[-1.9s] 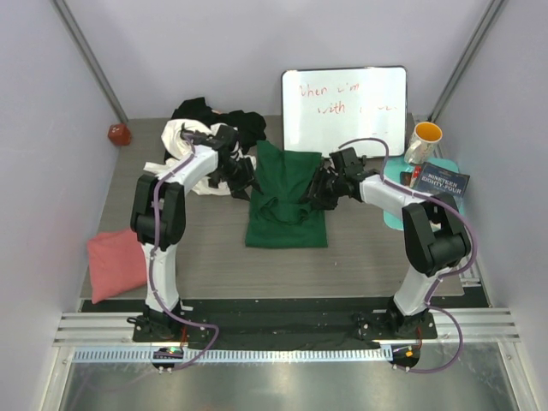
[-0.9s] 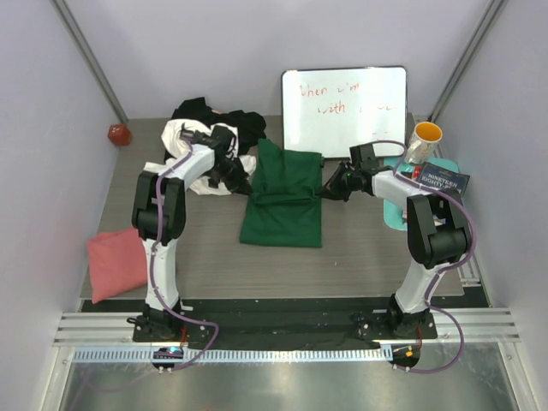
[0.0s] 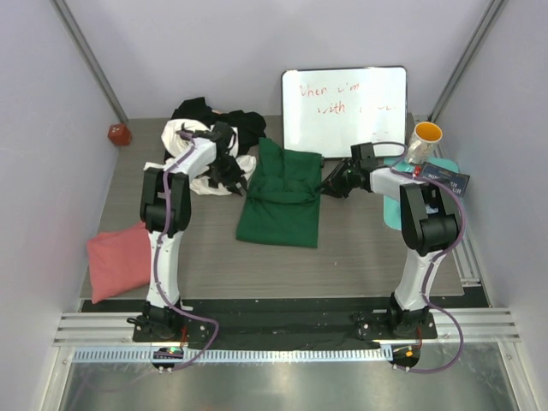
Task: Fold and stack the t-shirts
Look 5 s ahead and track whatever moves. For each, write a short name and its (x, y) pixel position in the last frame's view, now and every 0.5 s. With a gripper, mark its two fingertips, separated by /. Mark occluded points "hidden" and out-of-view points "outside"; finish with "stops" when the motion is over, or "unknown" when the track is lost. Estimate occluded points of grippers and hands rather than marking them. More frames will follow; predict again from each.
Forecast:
green t-shirt: (282, 196) (282, 196) (282, 197) (280, 213) (279, 229) (277, 246) stops
robot's left gripper: (243, 194)/(247, 191) (236, 179)/(239, 178) (261, 225)/(262, 225) (263, 241)/(263, 241) (259, 278)/(259, 278) (264, 258)/(268, 259) (250, 266)/(250, 266) (250, 268)/(250, 268) (250, 268)/(250, 268) stops
robot's right gripper: (318, 187)/(322, 192) (324, 172)/(326, 173) (302, 231)/(302, 231) (300, 242)/(300, 242) (320, 279)/(320, 279) (309, 255)/(309, 255) (296, 265)/(296, 265) (297, 269)/(297, 269) (302, 267)/(302, 267) (306, 262)/(306, 262) (286, 221)/(286, 221)

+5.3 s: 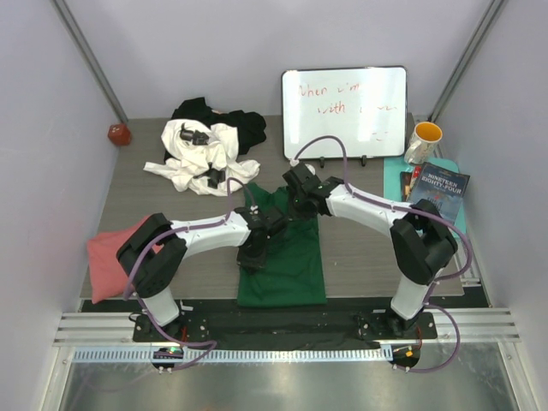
robot's left gripper: (252, 272)/(252, 272) (250, 271)/(250, 271) (247, 267)/(247, 267) (244, 269)/(244, 269) (242, 271)/(243, 271) (241, 271)/(241, 271) (234, 245)/(247, 245) (227, 279)/(245, 278) (229, 290)/(249, 288) (236, 292)/(256, 289) (242, 295)/(257, 292)
robot's right gripper: (292, 218)/(292, 218) (297, 228)/(297, 228) (287, 252)/(287, 252) (283, 256)/(283, 256) (281, 248)/(281, 248) (282, 233)/(282, 233) (291, 218)/(298, 218) (315, 259)/(325, 260) (318, 281)/(329, 282) (316, 286)/(329, 287) (308, 286)/(316, 287)

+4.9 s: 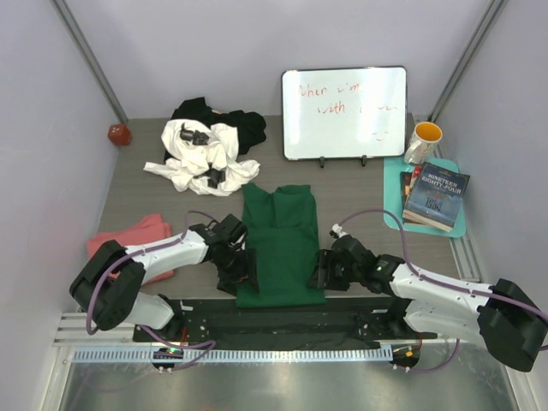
green t-shirt: (281, 248) (281, 249) (282, 237) (279, 219) (281, 208) (282, 203) stops
robot's left gripper: (239, 294)/(258, 290) (250, 299)/(250, 299) (249, 273)/(250, 273) (238, 238)/(239, 238) (250, 210)/(250, 210) (251, 192)/(251, 192) (248, 183)/(255, 180) (243, 172)/(250, 167) (233, 165)/(242, 159) (267, 193)/(267, 193) (265, 210)/(265, 210)
robot's right gripper: (308, 285)/(320, 286) (311, 289)/(312, 289) (311, 276)/(312, 276) (310, 244)/(311, 244) (315, 223)/(315, 223) (316, 196)/(316, 196) (312, 194)/(319, 196) (316, 182)/(322, 185) (317, 152)/(323, 156) (300, 179)/(300, 179) (299, 212)/(299, 212)

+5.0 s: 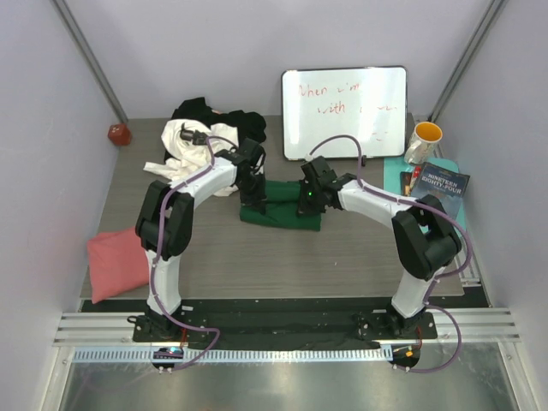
robot's left gripper: (265, 211)/(265, 211) (257, 222)/(257, 222) (256, 223)/(256, 223) (253, 224)/(254, 224) (249, 225)/(249, 225) stops
robot's right gripper: (299, 214)/(299, 214) (303, 216)/(303, 216) (315, 216)/(315, 216) (325, 216)/(325, 216) (315, 207)/(315, 207) (299, 205)/(299, 205) (313, 193)/(313, 193) (285, 200)/(285, 200) (282, 216)/(282, 216) (284, 208)/(284, 208) (295, 189)/(295, 189)

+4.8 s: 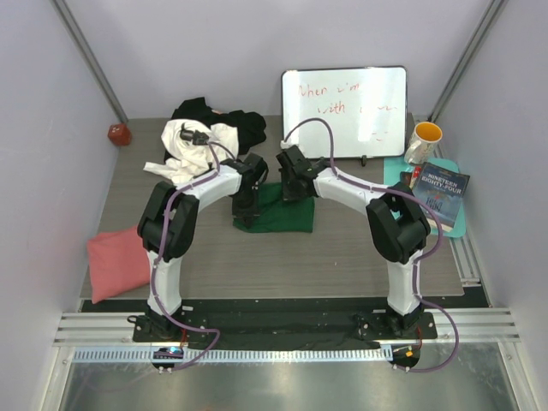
green t-shirt: (276, 207) (277, 204) (269, 206) (267, 207) (267, 205) (266, 205) (263, 210) (264, 211) (264, 211) (265, 212) (262, 217)
robot's left gripper: (248, 226)/(248, 226) (248, 226)/(248, 226) (238, 224)/(242, 224) (244, 191)/(251, 191) (253, 193)/(258, 193) (255, 180)/(258, 180) (252, 185)/(256, 184) (233, 189)/(240, 188) (235, 205)/(235, 205) (234, 223)/(235, 223) (228, 237)/(228, 237)
robot's right gripper: (289, 196)/(289, 196) (296, 179)/(296, 179) (300, 184)/(300, 184) (301, 189)/(301, 189) (295, 184)/(295, 184) (285, 214)/(285, 214) (286, 228)/(286, 228) (294, 210)/(294, 210) (304, 200)/(304, 200) (306, 203)/(306, 203) (308, 204)/(308, 204)

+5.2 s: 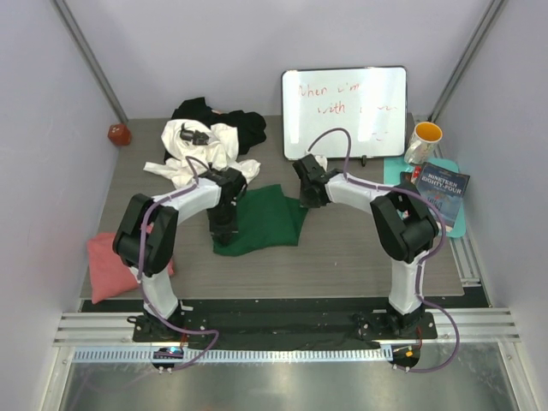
green t-shirt: (259, 220) (259, 223) (259, 223) (259, 223) (260, 222) (264, 220) (269, 219) (271, 221) stops
robot's left gripper: (225, 244)/(225, 244) (223, 222)/(229, 222) (208, 217)/(220, 215) (212, 220)/(223, 218) (219, 222)/(222, 222) (226, 219)/(227, 218) (236, 208)/(236, 208) (249, 206)/(249, 206) (236, 212)/(243, 212) (219, 205)/(233, 204) (228, 214)/(244, 207)
robot's right gripper: (309, 206)/(309, 206) (318, 203)/(324, 204) (291, 210)/(302, 211) (277, 207)/(288, 208) (278, 208)/(278, 208) (280, 199)/(280, 199) (294, 205)/(295, 205) (302, 216)/(302, 216) (304, 216)/(310, 218) (304, 201)/(317, 204) (305, 224)/(322, 230)

